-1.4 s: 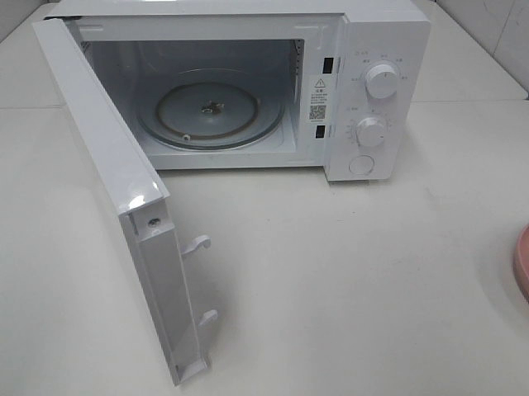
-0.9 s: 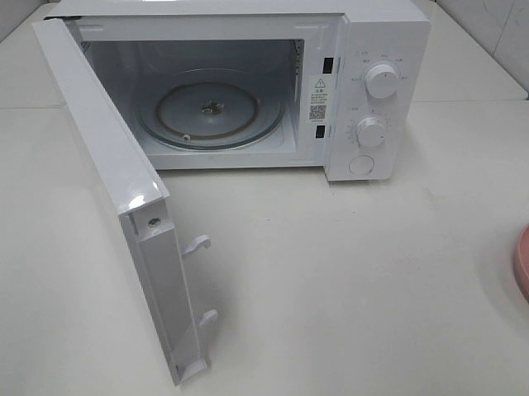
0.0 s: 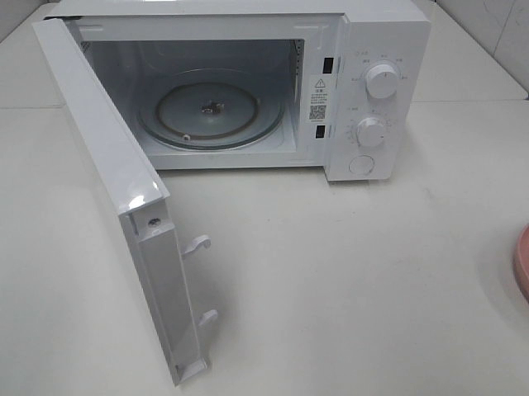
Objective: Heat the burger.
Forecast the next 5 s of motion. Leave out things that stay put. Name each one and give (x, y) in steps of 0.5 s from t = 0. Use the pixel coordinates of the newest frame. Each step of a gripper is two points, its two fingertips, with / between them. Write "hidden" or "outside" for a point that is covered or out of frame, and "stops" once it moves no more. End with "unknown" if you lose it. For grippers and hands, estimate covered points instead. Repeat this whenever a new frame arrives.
white microwave door: (130, 190) (130, 190) (130, 190) (130, 190) (130, 190) (140, 183) (184, 149) (199, 122) (197, 104) stops
black gripper: outside outside outside outside outside (74, 175)/(81, 125) (151, 164)/(151, 118) (224, 133)/(207, 96) (282, 121)/(262, 90) (308, 155)/(302, 121) (333, 190)/(342, 151)

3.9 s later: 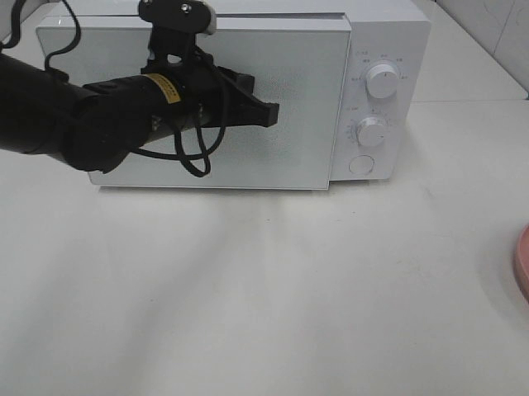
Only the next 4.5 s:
black gripper: (277, 114)/(254, 84) (303, 148)/(294, 115) (328, 183)/(334, 145) (335, 224)/(353, 185) (218, 308)/(235, 285) (31, 297)/(46, 278) outside outside outside outside

